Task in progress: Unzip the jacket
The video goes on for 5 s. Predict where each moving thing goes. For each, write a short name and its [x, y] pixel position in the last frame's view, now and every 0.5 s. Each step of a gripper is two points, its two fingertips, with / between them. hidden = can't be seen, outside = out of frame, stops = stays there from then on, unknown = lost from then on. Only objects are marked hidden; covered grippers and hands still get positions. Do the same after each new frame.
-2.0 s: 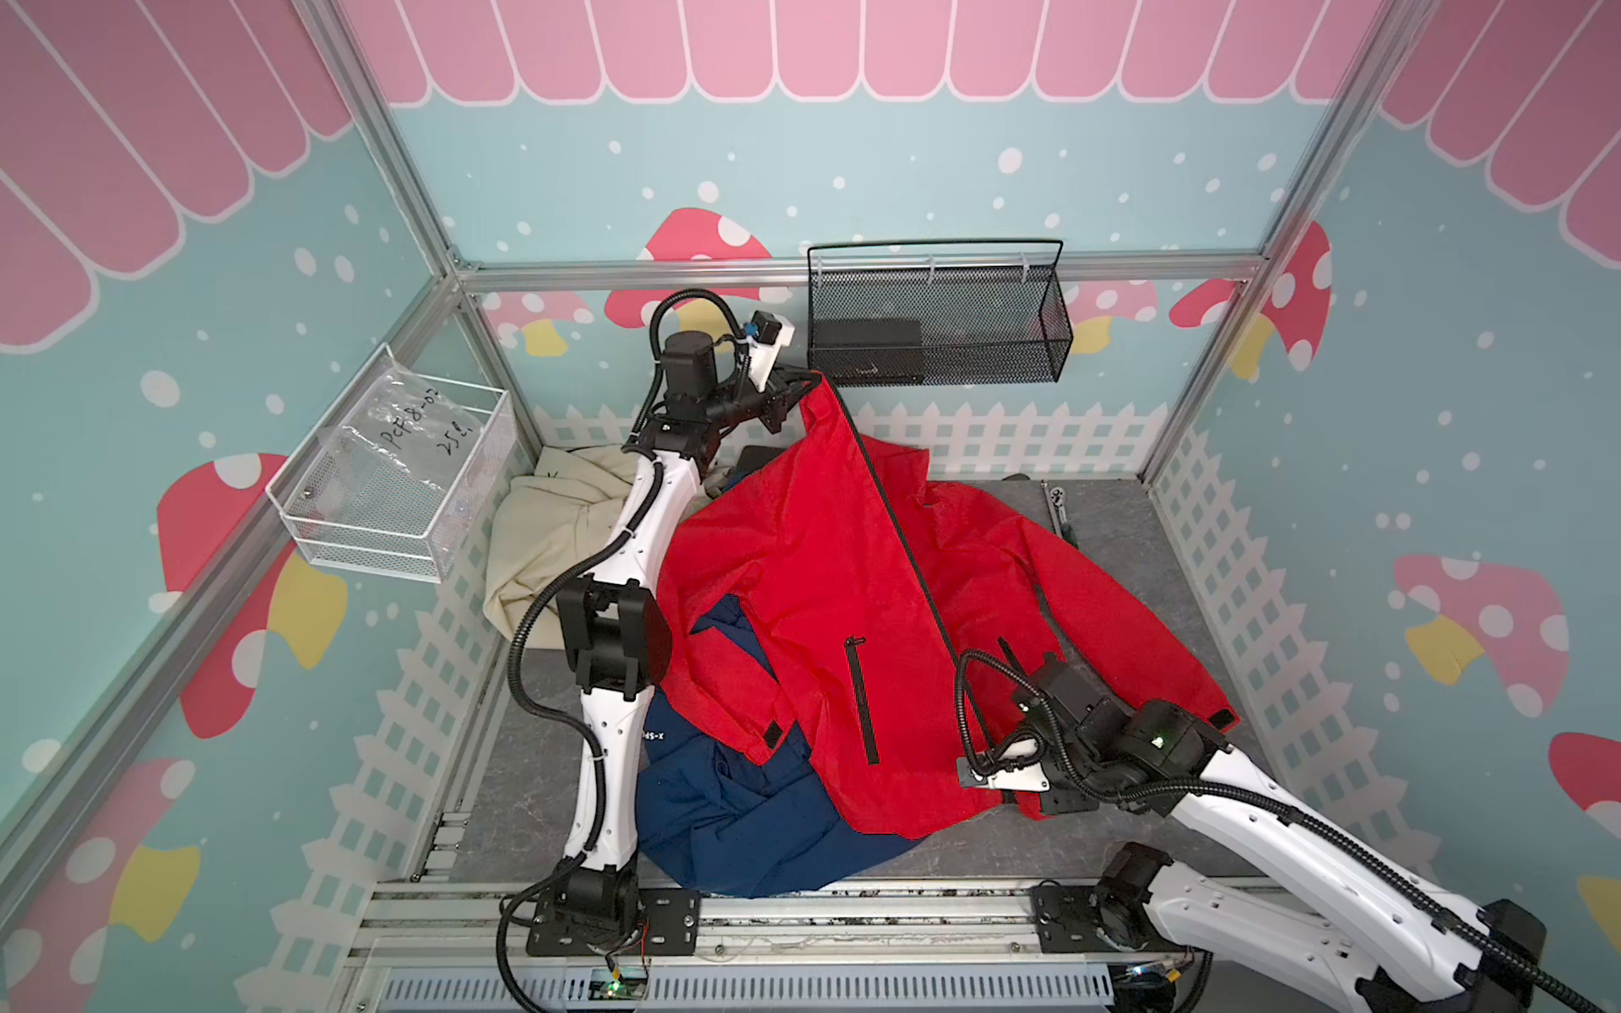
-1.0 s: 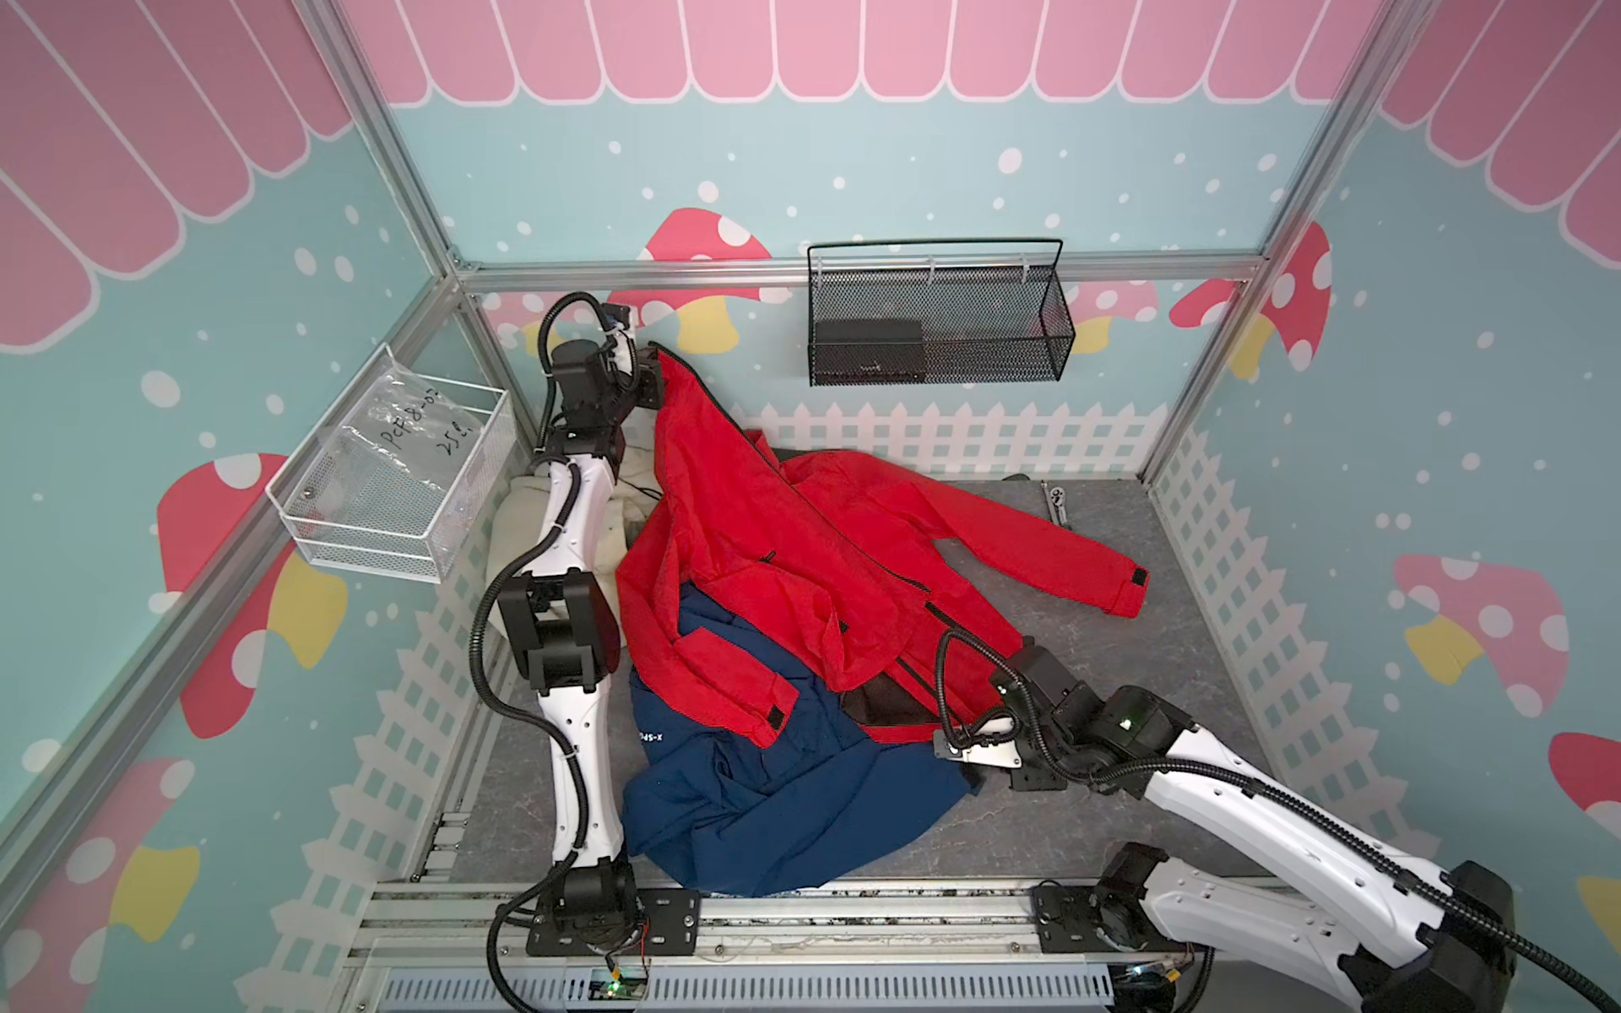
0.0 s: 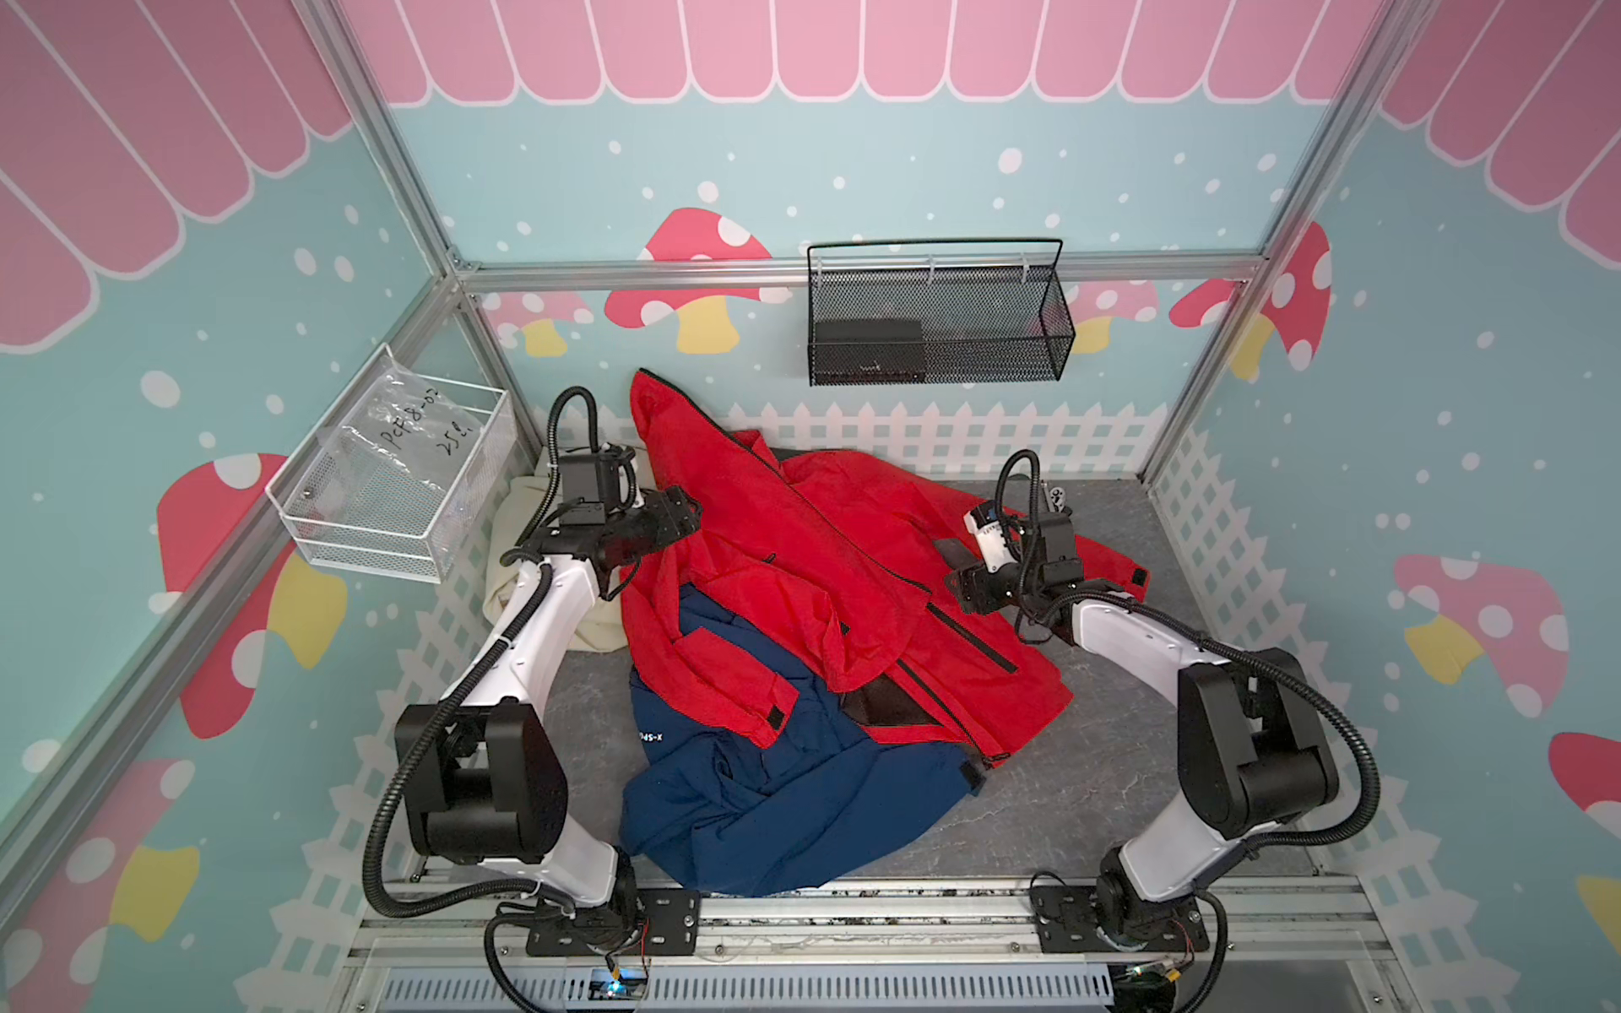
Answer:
red jacket: [843, 585] [843, 585] [844, 586] [849, 589] [918, 587] [1010, 581] [1079, 577] [1033, 610] stops
robot's left gripper: [658, 528]/[700, 506] [700, 574]/[736, 547] [710, 594]/[748, 564] [737, 583]/[747, 574] [815, 530]/[815, 530] [1003, 478]/[1003, 478] [1080, 477]/[1080, 477] [1031, 489]/[1032, 489] [960, 483]/[1000, 491] [852, 515]/[895, 522] [762, 570]/[803, 563]
robot's right gripper: [945, 580]/[982, 565] [916, 563]/[949, 548] [905, 547]/[937, 532] [910, 549]/[914, 548] [973, 501]/[976, 501] [1069, 460]/[1072, 460] [1137, 423]/[1141, 423] [1065, 487]/[1067, 487] [1030, 478]/[1074, 477] [965, 559]/[991, 554] [911, 613]/[913, 612]

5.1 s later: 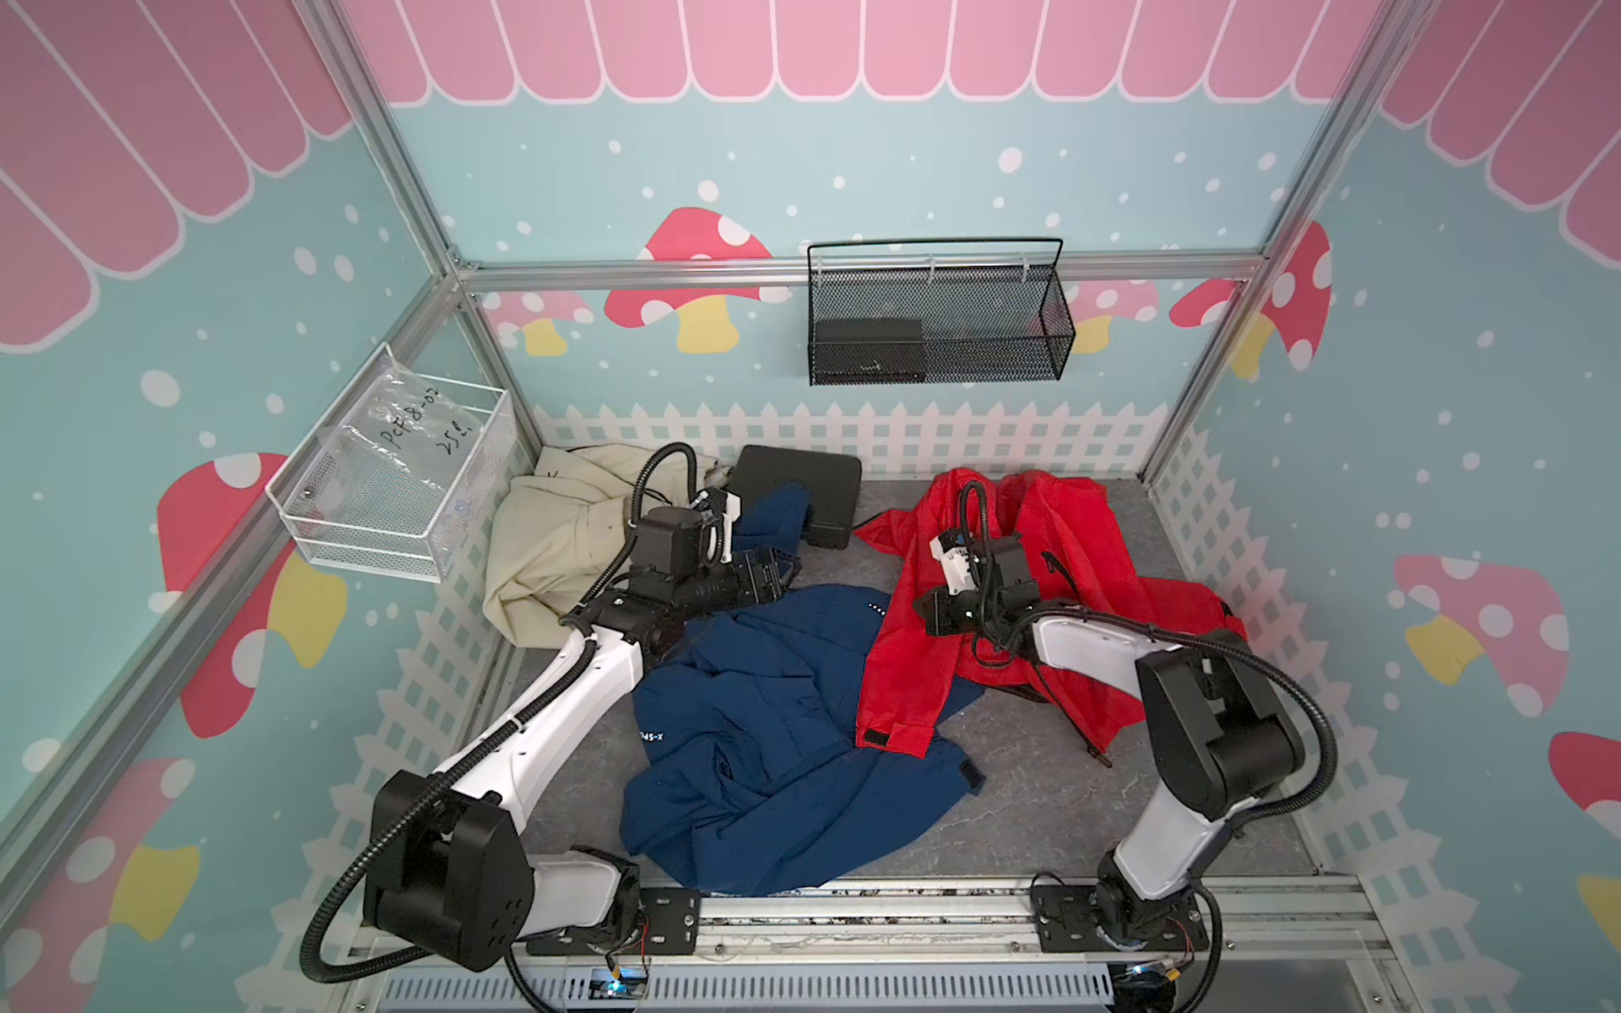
red jacket: [1028, 600] [1028, 590] [1028, 588] [1028, 588] [1030, 587] [1051, 581] stops
robot's left gripper: [759, 572]/[800, 565] [734, 567]/[778, 557] [695, 585]/[742, 570] [713, 602]/[757, 594] [707, 602]/[749, 592] [700, 607]/[743, 597] [659, 623]/[709, 608] [707, 660]/[755, 667] [725, 660]/[759, 702] [731, 678]/[731, 679] [739, 540]/[740, 541]
robot's right gripper: [915, 605]/[917, 605] [966, 510]/[969, 510] [949, 550]/[986, 546] [948, 649]/[973, 656] [947, 657]/[949, 658] [1103, 514]/[1147, 524] [992, 529]/[1044, 514] [886, 649]/[911, 609] [884, 660]/[909, 621] [886, 653]/[912, 611] [885, 625]/[912, 582]

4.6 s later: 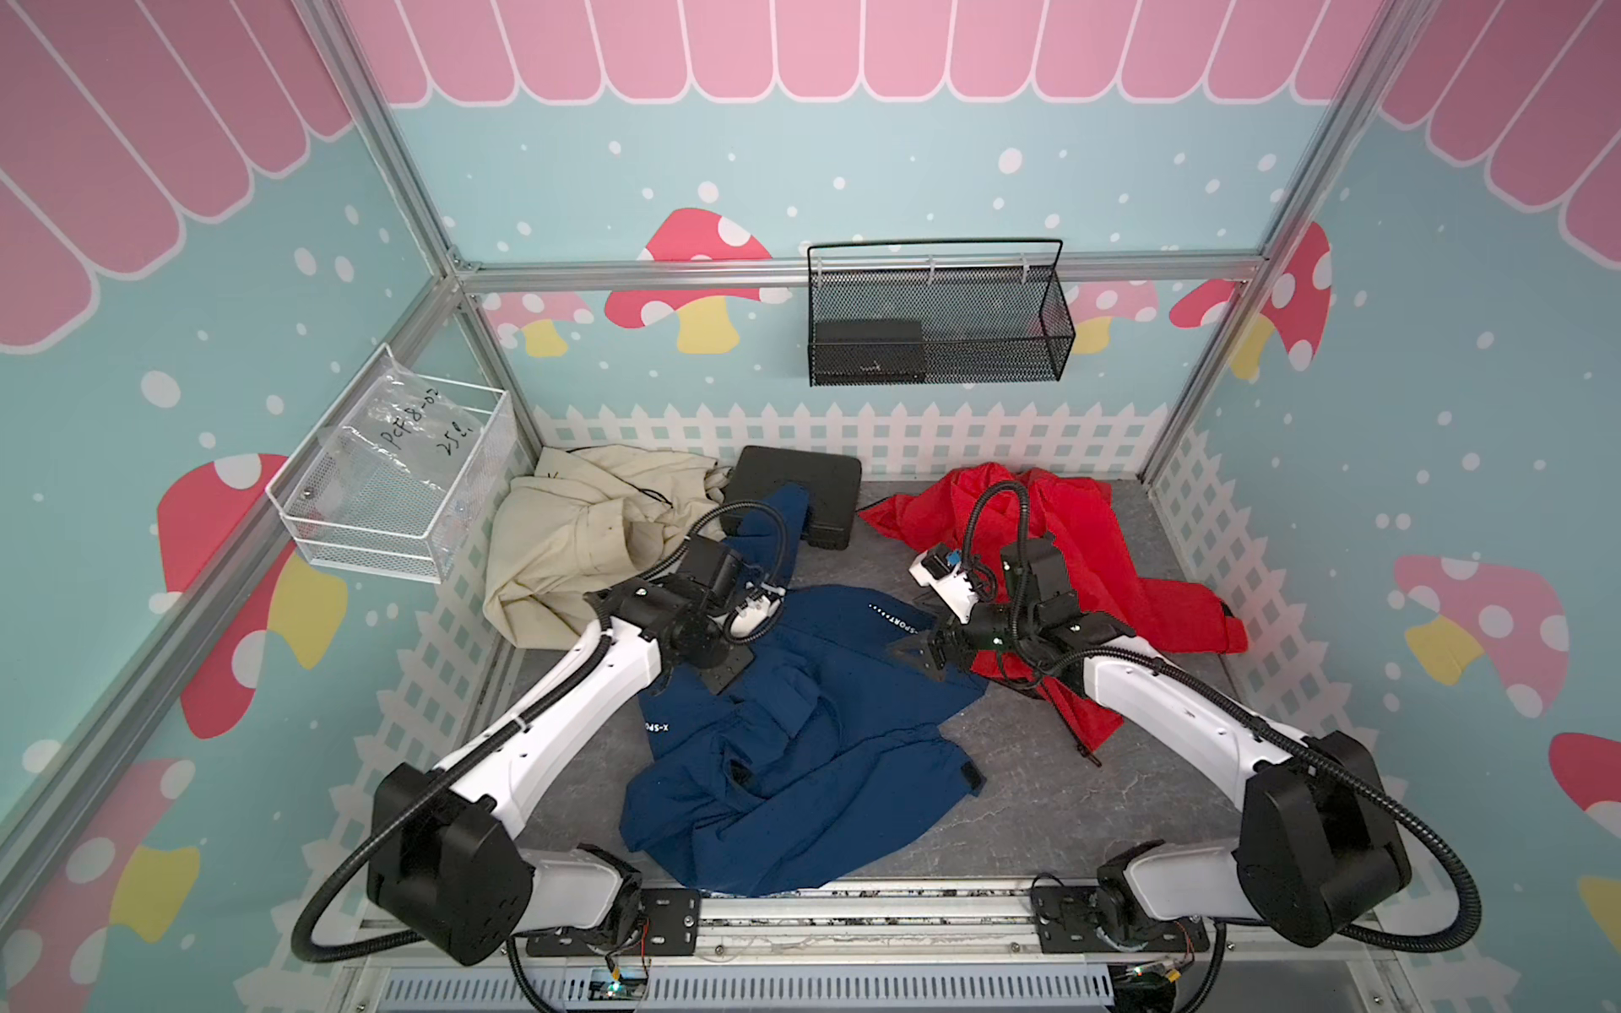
blue jacket: [790, 719] [803, 690] [809, 646] [812, 600] [818, 587] [818, 582] [812, 516] [808, 447] [812, 476] [811, 533] [805, 577]
robot's left gripper: [731, 658]/[732, 658] [741, 536]/[742, 536] [733, 482]/[733, 482] [745, 422]/[745, 422] [747, 408]/[748, 408] [753, 406]/[753, 406] [703, 367]/[704, 367] [661, 280]/[662, 280] [611, 293]/[612, 293] [647, 429]/[708, 421] [580, 562]/[638, 538]
robot's right gripper: [887, 648]/[913, 605] [885, 626]/[912, 581] [892, 674]/[907, 637] [859, 718]/[858, 675] [788, 666]/[808, 623] [762, 600]/[781, 592] [866, 497]/[868, 495] [976, 342]/[980, 339] [998, 278]/[1002, 275] [888, 413]/[931, 388] [913, 493]/[953, 470]

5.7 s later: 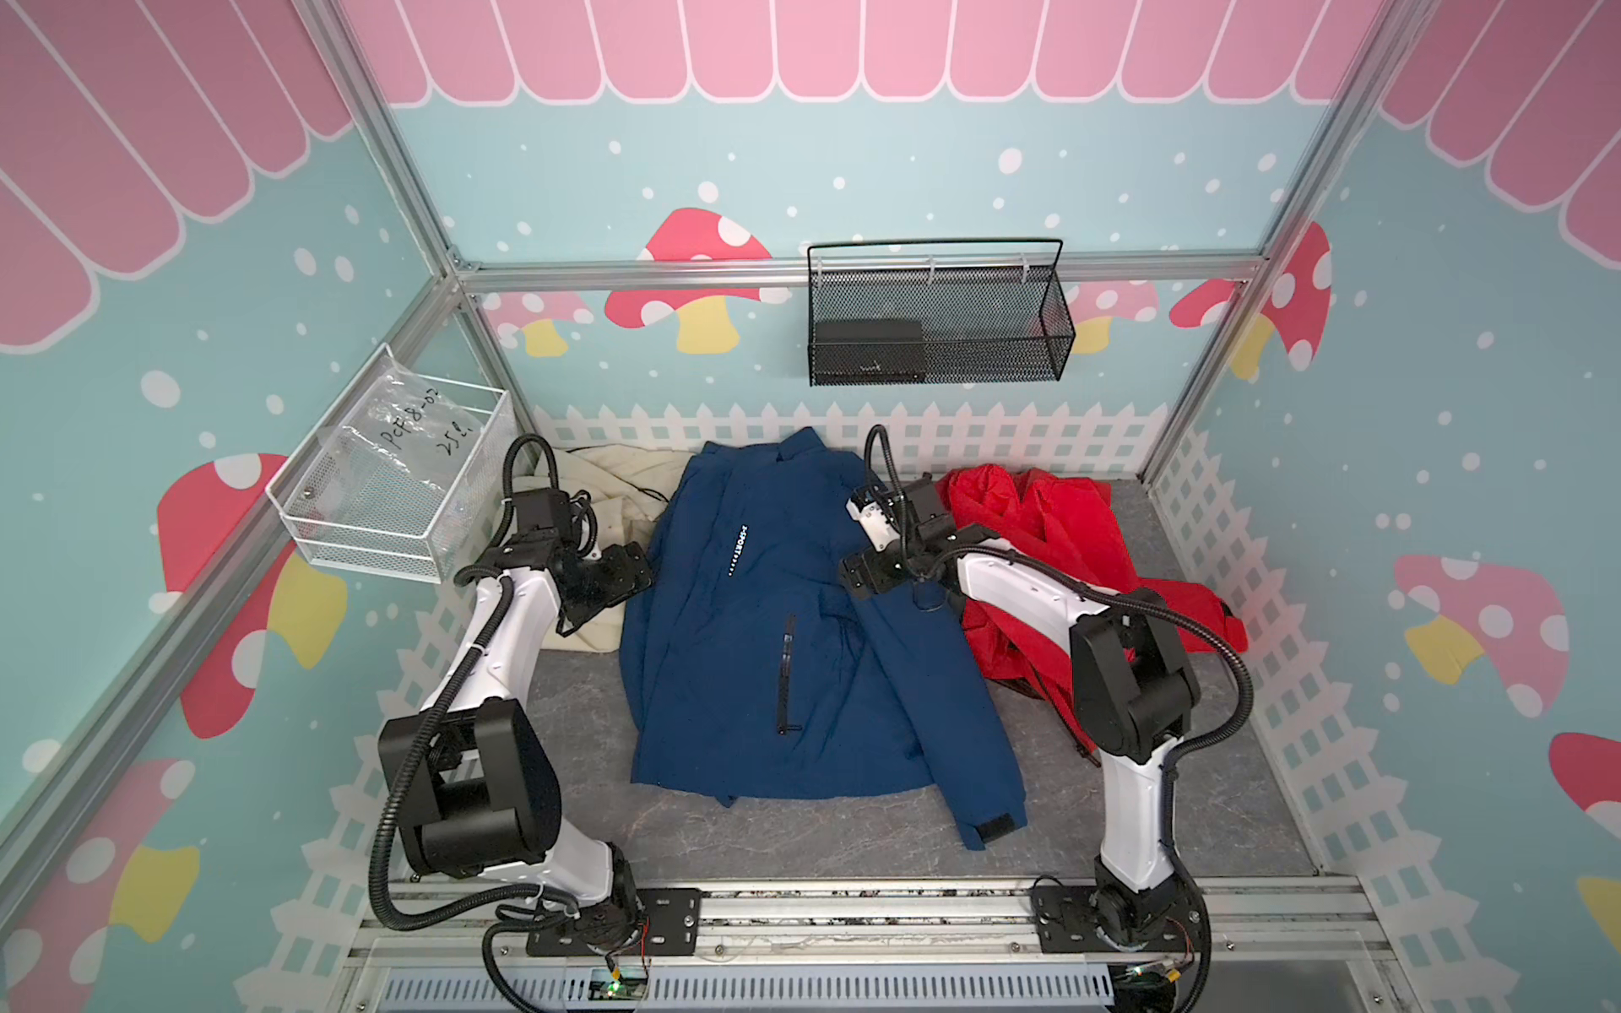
blue jacket: [795, 638] [795, 636] [838, 609] [859, 608] [864, 610] [856, 590] [823, 526] [810, 565] [804, 632] [798, 699] [792, 701]
robot's left gripper: [609, 599]/[656, 574] [611, 606]/[655, 579] [607, 603]/[652, 576] [658, 582]/[702, 564] [695, 559]/[727, 546] [704, 511]/[705, 510] [568, 383]/[569, 383] [496, 338]/[497, 338] [460, 296]/[461, 296] [580, 471]/[635, 453] [646, 495]/[694, 481]
robot's right gripper: [840, 576]/[886, 551] [852, 579]/[881, 562] [901, 484]/[904, 483] [934, 471]/[936, 470] [930, 472]/[932, 471] [939, 467]/[941, 466] [1025, 408]/[1028, 407] [1074, 387]/[1078, 386] [1059, 378]/[1062, 376] [949, 486]/[999, 466] [924, 503]/[965, 486]

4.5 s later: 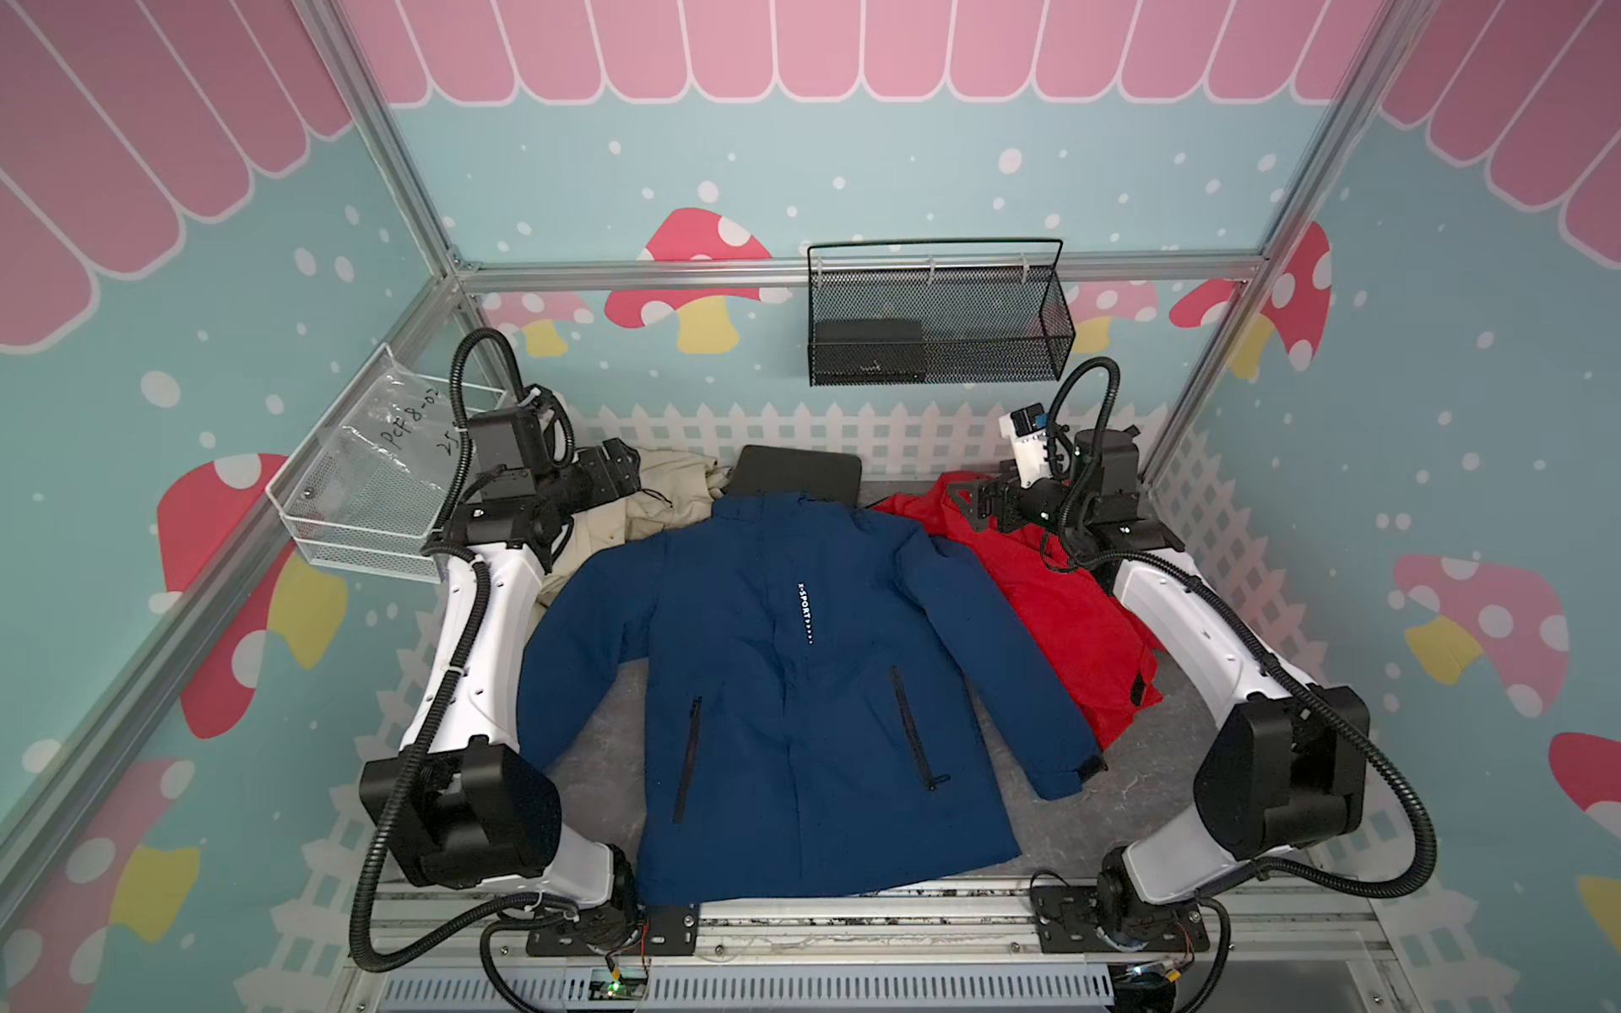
robot's left gripper: [580, 471]/[635, 453] [646, 495]/[694, 481] [696, 498]/[736, 489] [713, 505]/[749, 497] [733, 510]/[741, 507] [771, 455]/[771, 455] [780, 449]/[780, 449] [796, 452]/[796, 452] stops
robot's right gripper: [949, 486]/[999, 466] [924, 503]/[965, 486] [847, 533]/[885, 515] [845, 523]/[884, 505] [845, 523]/[884, 506] [853, 511]/[891, 495] [860, 505]/[889, 491] [825, 498]/[844, 492] [801, 491]/[825, 487] [807, 487]/[819, 486] [810, 481]/[818, 480]

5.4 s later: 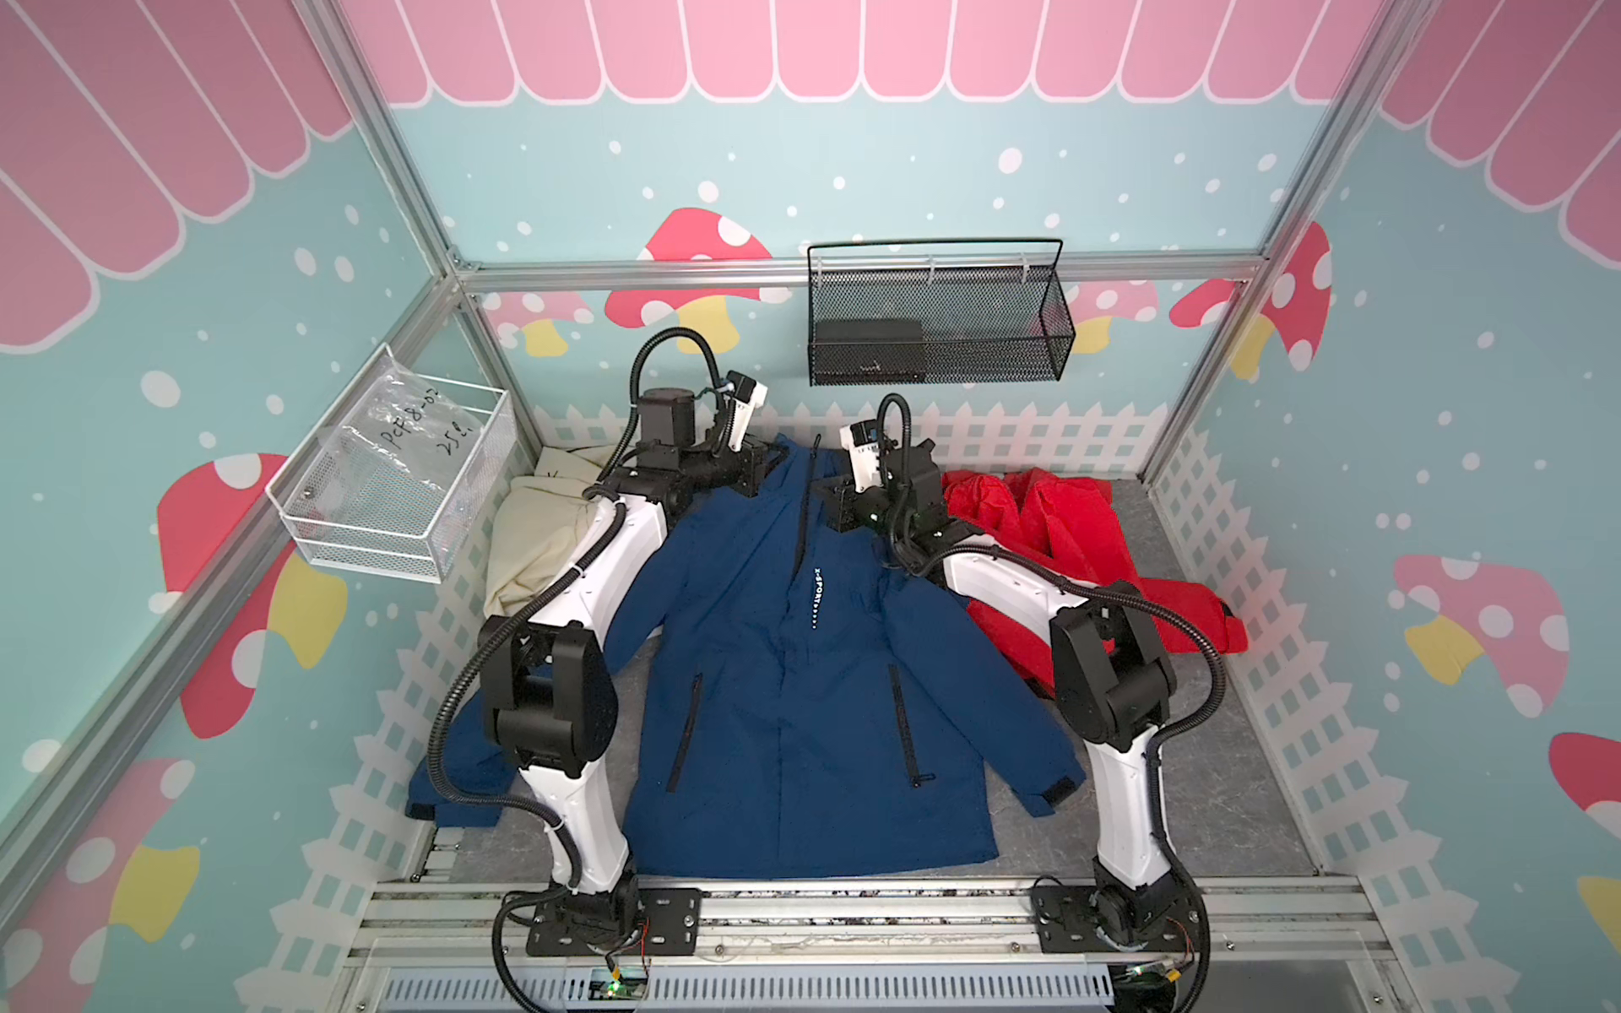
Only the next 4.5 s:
robot's left gripper: [785, 450]/[787, 451] [738, 432]/[770, 455] [787, 425]/[806, 472] [805, 447]/[812, 483] [803, 461]/[808, 487] [799, 471]/[802, 486] stops
robot's right gripper: [815, 482]/[817, 482] [815, 490]/[817, 488] [816, 497]/[818, 496] [816, 498]/[817, 496] [817, 500]/[819, 498] [817, 499]/[819, 498] [827, 498]/[829, 496] [829, 494]/[830, 492] [827, 493]/[836, 484] [839, 488]/[851, 475]

